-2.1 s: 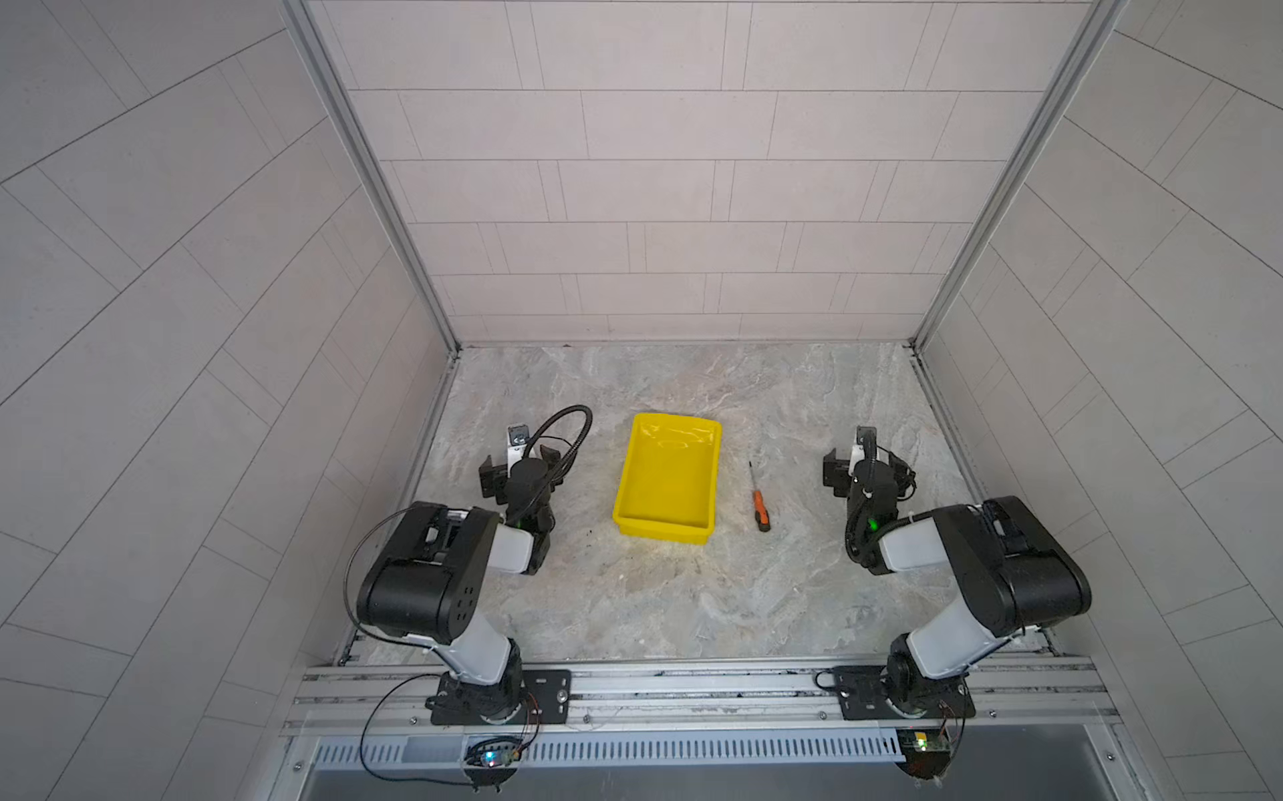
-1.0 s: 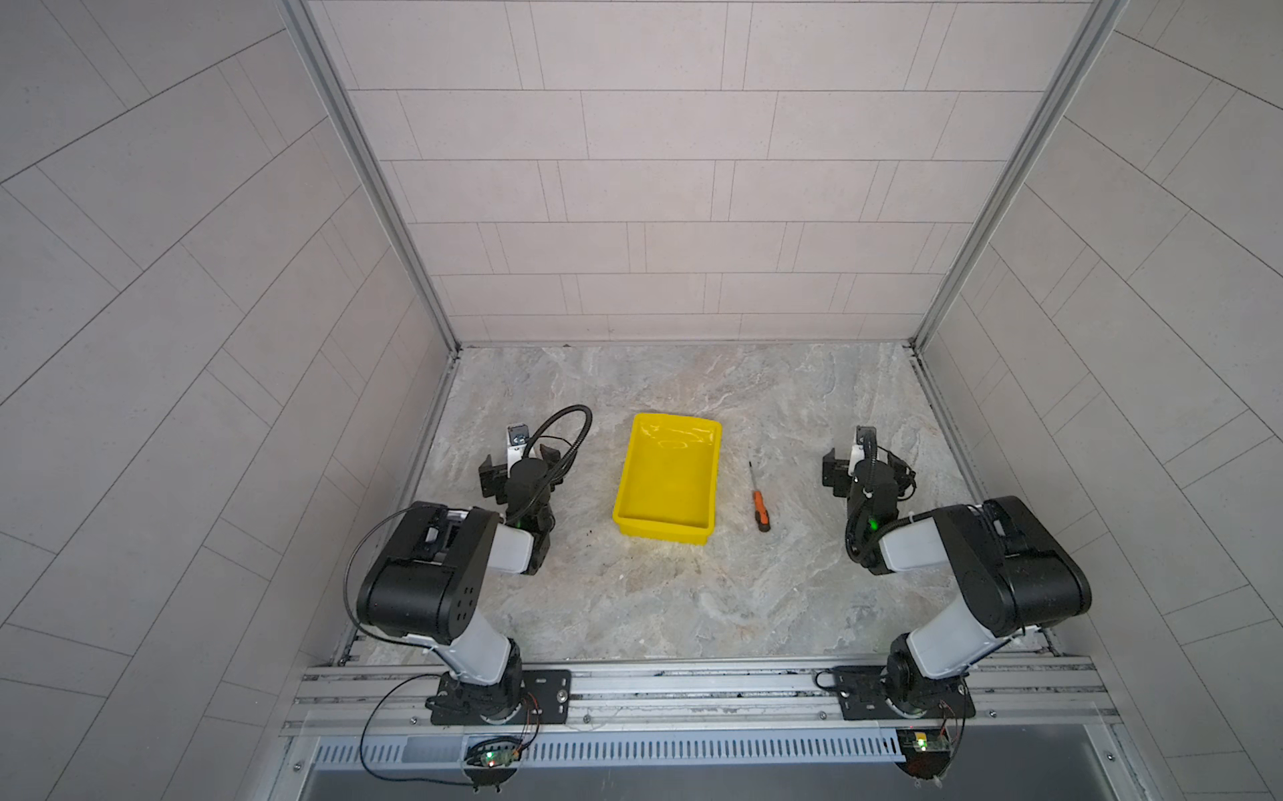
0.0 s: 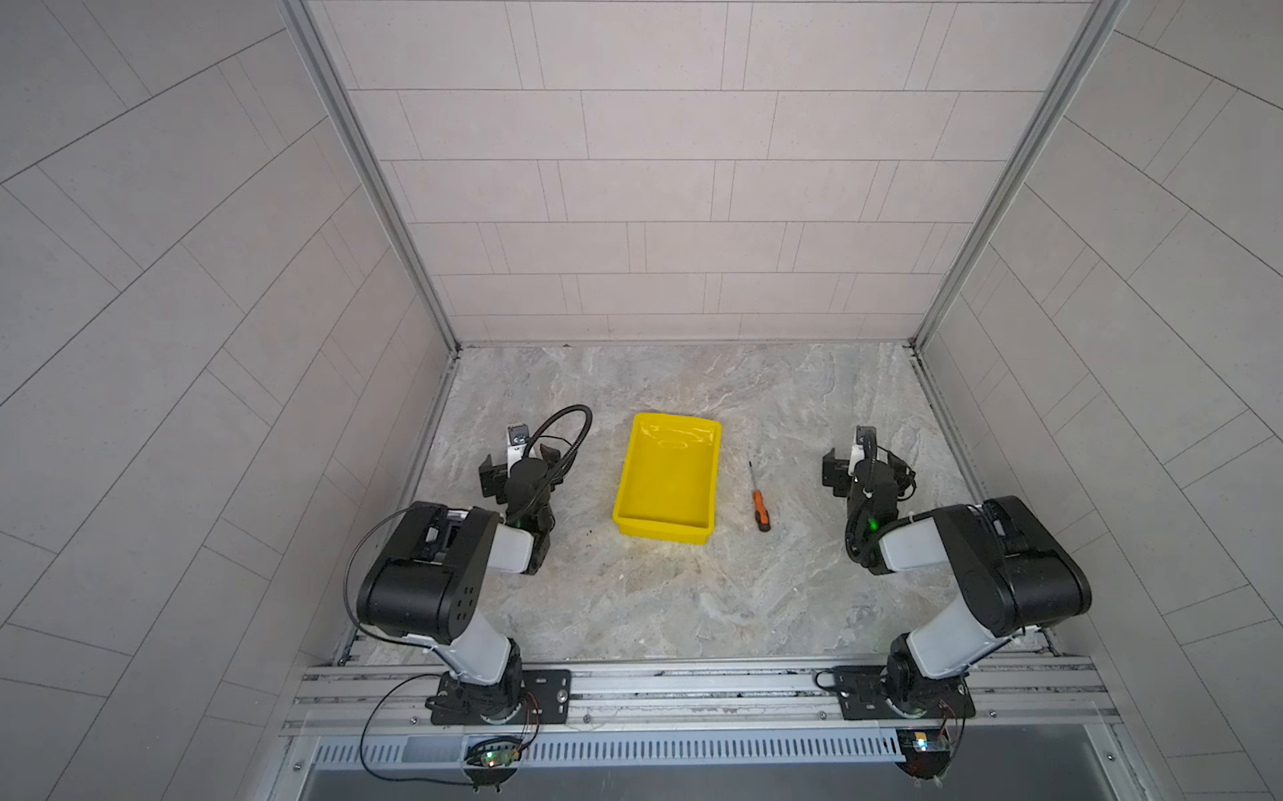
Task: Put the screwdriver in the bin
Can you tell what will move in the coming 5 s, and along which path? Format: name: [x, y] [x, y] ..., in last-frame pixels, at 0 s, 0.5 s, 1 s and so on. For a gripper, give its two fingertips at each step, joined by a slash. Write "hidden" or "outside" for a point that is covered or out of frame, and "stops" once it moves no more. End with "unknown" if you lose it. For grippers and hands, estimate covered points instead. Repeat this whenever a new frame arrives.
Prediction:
orange and black screwdriver: [760, 503] [760, 503] [760, 503] [760, 503] [760, 503] [760, 503] hidden hidden [706, 477] [662, 477] hidden
left gripper: [489, 457]/[549, 451] [496, 463]/[562, 458] [510, 459]/[587, 452] [514, 503]/[578, 496] [507, 508]/[571, 495] stops
right gripper: [832, 449]/[894, 453] [832, 454]/[894, 458] [852, 465]/[919, 473] [827, 513]/[883, 516] [793, 513]/[837, 513] [759, 513]/[791, 509] [752, 515]/[776, 511] [738, 511]/[756, 508] [698, 503]/[716, 503] [651, 491]/[667, 494] [637, 497]/[661, 501]

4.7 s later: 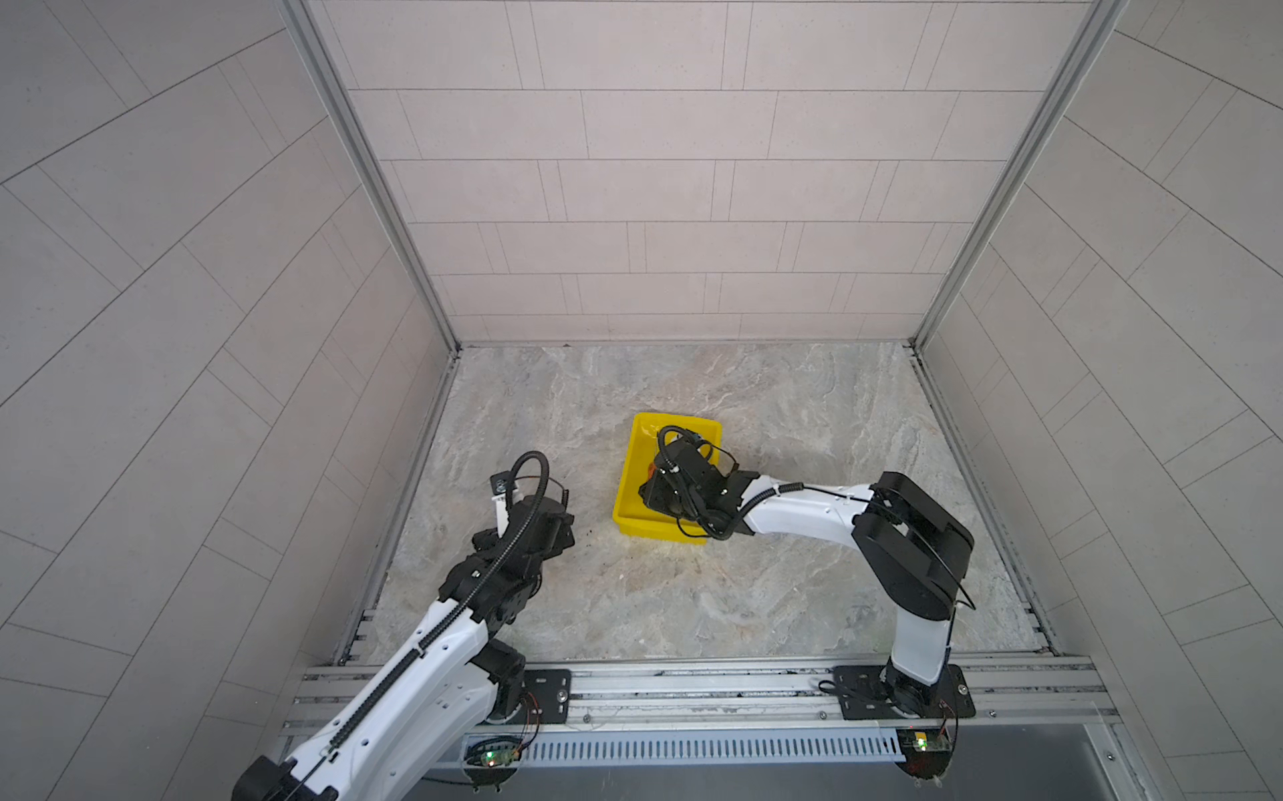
left gripper: [501, 511]/[565, 491] [501, 511]/[565, 491] [503, 511]/[567, 491] [504, 511]/[569, 491] [505, 511]/[569, 491] [508, 509]/[572, 491] [509, 509]/[573, 489] [511, 504]/[575, 485] [508, 450]/[577, 444] [500, 443]/[565, 440] [491, 455]/[561, 445]
right gripper: [639, 493]/[655, 497] [635, 500]/[666, 506] [690, 464]/[745, 471] [787, 451]/[854, 451] [809, 461]/[874, 448] [813, 459]/[875, 447] [830, 452]/[893, 453] stops

